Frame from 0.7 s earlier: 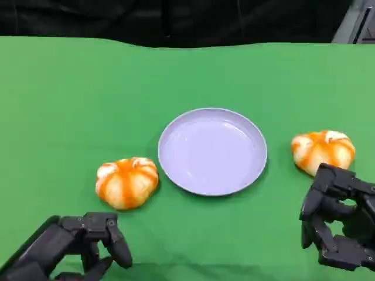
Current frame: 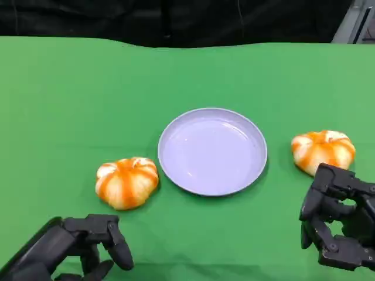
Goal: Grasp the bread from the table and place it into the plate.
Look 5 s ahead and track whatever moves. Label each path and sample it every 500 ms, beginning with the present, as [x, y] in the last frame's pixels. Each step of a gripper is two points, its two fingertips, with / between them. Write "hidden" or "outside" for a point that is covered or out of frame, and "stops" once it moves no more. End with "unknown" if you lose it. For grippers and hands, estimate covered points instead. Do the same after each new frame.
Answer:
orange striped bread bun: [127, 183] [127, 183] [127, 183] [127, 183] [127, 183] [127, 181] [127, 179] [128, 175] [126, 171] [120, 157] [153, 126]
left gripper: [112, 262]/[130, 268] [114, 250]/[128, 217] [116, 238]/[126, 165] [123, 225]/[127, 160] [132, 215]/[131, 162] [141, 207]/[139, 158] [143, 199]/[138, 156] [145, 191]/[141, 155] [144, 184]/[141, 158] [139, 171]/[134, 148] [169, 142]/[166, 119]

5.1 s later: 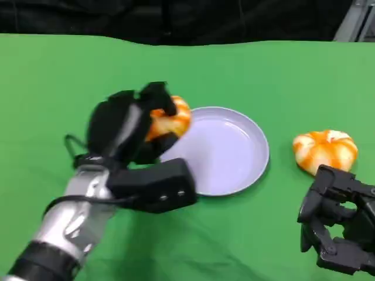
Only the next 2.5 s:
orange striped bread bun: [162, 119] [191, 134] [199, 153] [196, 166] stops
left gripper: [176, 136]/[174, 113] [208, 151]/[210, 130] [218, 161]/[224, 130] [218, 166]/[225, 114] [191, 188]/[200, 138] [112, 242]/[132, 233]
right gripper: [311, 224]/[304, 251] [306, 227]/[299, 254] [305, 228]/[298, 256] [304, 228]/[297, 256] [303, 227]/[296, 254] [301, 223]/[295, 251]

